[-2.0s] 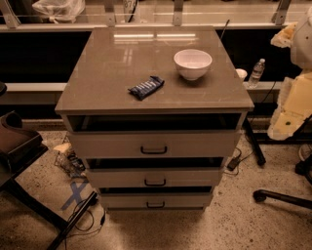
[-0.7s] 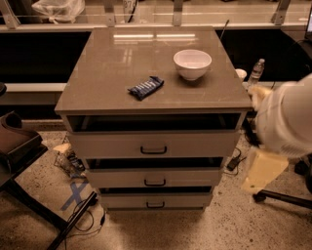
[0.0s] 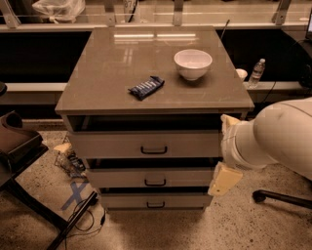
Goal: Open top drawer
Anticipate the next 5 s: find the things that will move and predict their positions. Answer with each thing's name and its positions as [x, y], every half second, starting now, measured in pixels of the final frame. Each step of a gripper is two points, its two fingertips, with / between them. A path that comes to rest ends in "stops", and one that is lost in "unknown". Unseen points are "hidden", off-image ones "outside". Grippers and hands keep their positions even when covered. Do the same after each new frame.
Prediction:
grey top drawer: [154, 135] [154, 135] [154, 135] [154, 135] [154, 135] [154, 135] [154, 135] [154, 135] [154, 139] [154, 142] [154, 143]
robot gripper: [223, 117]/[213, 193] [219, 119]/[209, 195] [208, 124]/[200, 194] [198, 128]/[190, 189] [195, 127]/[187, 183] [194, 124]/[187, 177] [196, 120]/[190, 170] [194, 128]/[189, 163] [193, 145]/[189, 157] [192, 148]/[190, 156] [192, 148]/[190, 156]

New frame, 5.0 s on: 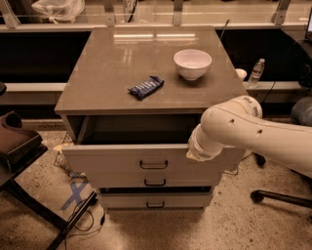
grey top drawer: [154, 143] [154, 145] [154, 147] [154, 147] [154, 148] [154, 148] [155, 149] [155, 152] [155, 156] [155, 158] [155, 159]
robot gripper: [192, 148]/[190, 156] [192, 153]/[190, 161] [192, 155]/[191, 163] [192, 156]/[191, 164] [193, 157]/[191, 165] [193, 155]/[191, 169] [194, 159]/[193, 167] [195, 165]/[195, 174] [197, 171]/[197, 181] [198, 174]/[198, 184] [198, 176]/[198, 186]

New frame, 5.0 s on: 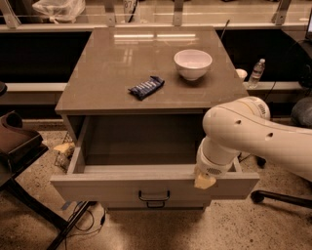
robot gripper: [198, 176]/[198, 186] [198, 178]/[199, 187] [199, 179]/[199, 188] [199, 179]/[199, 189] [201, 165]/[202, 201] [203, 145]/[205, 204] [202, 126]/[208, 177] [212, 134]/[214, 152] [210, 140]/[211, 147] [203, 146]/[203, 151] [199, 157]/[200, 163]

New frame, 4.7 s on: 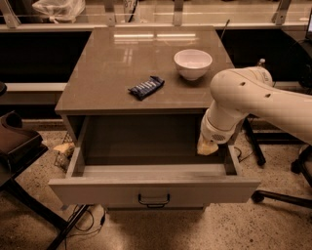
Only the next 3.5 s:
grey top drawer: [155, 161] [155, 163] [155, 166] [155, 174] [155, 182] [155, 186] stops
robot gripper: [200, 147]/[201, 153] [199, 162]/[200, 167] [197, 177]/[199, 182] [198, 192]/[200, 198] [200, 205]/[202, 211] [201, 212]/[203, 218] [201, 213]/[204, 219] [198, 200]/[205, 222]

